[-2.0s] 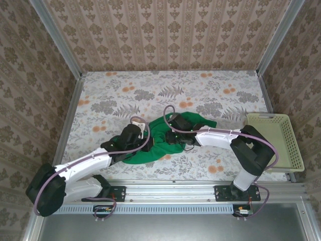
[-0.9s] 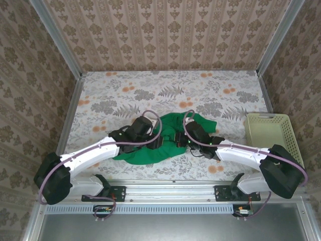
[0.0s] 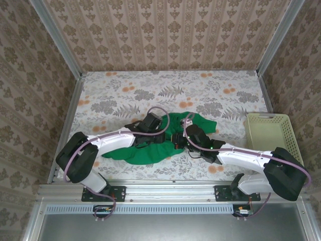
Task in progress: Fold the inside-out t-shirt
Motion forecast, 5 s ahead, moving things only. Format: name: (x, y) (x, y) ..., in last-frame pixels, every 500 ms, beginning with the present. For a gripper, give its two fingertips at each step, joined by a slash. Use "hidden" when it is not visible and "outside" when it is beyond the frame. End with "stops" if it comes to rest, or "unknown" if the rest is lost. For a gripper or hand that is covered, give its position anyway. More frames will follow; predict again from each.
robot's left gripper: (160, 137)/(163, 137) (153, 132)/(153, 132) (156, 132)/(156, 132) (156, 133)/(156, 133) (155, 133)/(156, 133) (151, 131)/(151, 131) (150, 122)/(150, 122) (144, 127)/(150, 128) (159, 125)/(164, 124) (159, 125)/(164, 123) (163, 124)/(163, 124)
robot's right gripper: (172, 136)/(172, 136) (179, 136)/(179, 136) (174, 135)/(182, 135) (163, 134)/(170, 132) (161, 133)/(167, 132) (167, 129)/(168, 129) (173, 125)/(173, 125) (169, 113)/(169, 113) (169, 116)/(170, 116) stops

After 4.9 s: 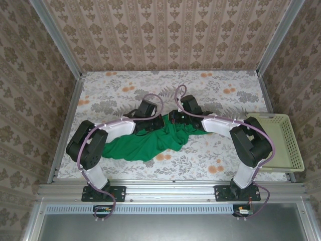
robot's left gripper: (163, 124)/(163, 124) (161, 117)/(161, 117) (158, 112)/(158, 112) (156, 112)/(157, 112) (155, 112)/(155, 112) (155, 111)/(155, 111) (155, 112)/(155, 112) (154, 108)/(154, 108) (153, 113)/(159, 113) (153, 128)/(160, 128) (161, 122)/(166, 121)
robot's right gripper: (170, 116)/(170, 116) (171, 118)/(171, 118) (165, 124)/(174, 121) (160, 125)/(169, 122) (160, 129)/(165, 126) (157, 132)/(162, 129) (163, 125)/(170, 122) (167, 125)/(167, 125) (169, 122)/(169, 122) stops

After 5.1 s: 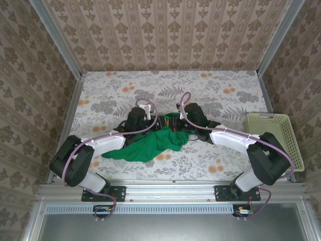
green t-shirt: (156, 137) (156, 136) (156, 136) (156, 136) (158, 135) (161, 133) (164, 132) (168, 129) (175, 117) (177, 100) (164, 144)
robot's left gripper: (162, 121)/(166, 120) (163, 117)/(163, 117) (159, 111)/(160, 111) (157, 114)/(157, 114) (157, 115)/(158, 115) (138, 114)/(145, 113) (104, 152)/(118, 143) (115, 147)/(120, 144) (112, 90)/(112, 90) (82, 73)/(82, 73) (112, 113)/(112, 113)
robot's right gripper: (168, 122)/(168, 122) (169, 122)/(169, 122) (172, 119)/(178, 118) (161, 127)/(168, 119) (158, 123)/(163, 117) (171, 110)/(172, 109) (196, 110)/(196, 110) (196, 111)/(196, 111) (212, 88)/(213, 88) (239, 71)/(240, 70) (196, 107)/(196, 107)

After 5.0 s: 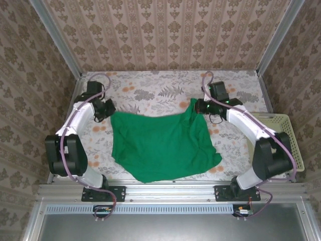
green t-shirt: (164, 144) (164, 146) (164, 146) (164, 146) (164, 145) (165, 140) (166, 140) (166, 140) (166, 139) (166, 138) (166, 135)
robot's left gripper: (112, 112)/(112, 112) (108, 118)/(114, 115) (122, 112)/(133, 109) (120, 126)/(130, 122) (121, 133)/(131, 129) (120, 133)/(130, 129) (120, 133)/(130, 129) (120, 133)/(130, 128) (97, 121)/(107, 114) (103, 120)/(111, 115) (111, 119)/(113, 118)
robot's right gripper: (196, 106)/(196, 106) (194, 99)/(201, 100) (182, 111)/(188, 110) (182, 120)/(190, 119) (181, 112)/(182, 112) (181, 102)/(185, 101) (187, 102)/(191, 101) (186, 104)/(189, 104) (193, 92)/(194, 92) (195, 95)/(196, 95) (201, 89)/(201, 89)

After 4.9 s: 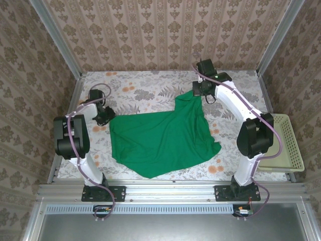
green t-shirt: (167, 138) (165, 125) (174, 124) (183, 123) (192, 122) (182, 121) (173, 119) (173, 116) stops
robot's left gripper: (110, 120)/(113, 118) (103, 96)/(104, 96) (86, 73)/(86, 73) (88, 83)/(88, 83) (90, 92)/(91, 92) (119, 96)/(119, 96) (109, 91)/(116, 85) (119, 118)/(131, 112) (127, 152)/(141, 151) (129, 154)/(138, 153) (118, 154)/(122, 153)
robot's right gripper: (199, 90)/(200, 90) (218, 76)/(218, 76) (271, 47)/(272, 47) (274, 53)/(275, 54) (302, 54)/(303, 54) (214, 54)/(215, 54) (199, 59)/(210, 59) (197, 87)/(211, 89) (184, 131)/(197, 131) (188, 131)/(201, 135) (196, 124)/(208, 131)

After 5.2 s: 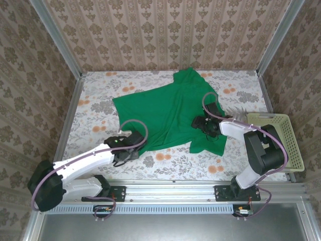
robot's left gripper: (125, 153)/(131, 152) (131, 154)/(135, 154) (130, 152)/(131, 152) (127, 114)/(128, 113) (120, 123)/(132, 121) (125, 126)/(132, 124) (127, 124)/(131, 123) (125, 125)/(129, 123) (129, 124)/(129, 124) (119, 116)/(119, 116) (115, 114)/(116, 114)
robot's right gripper: (195, 125)/(207, 131) (196, 126)/(209, 132) (199, 126)/(212, 132) (202, 123)/(215, 128) (202, 123)/(216, 128) (206, 126)/(220, 130) (211, 133)/(225, 138) (214, 134)/(228, 139) (217, 139)/(231, 146) (218, 145)/(230, 153) (212, 148)/(219, 152)

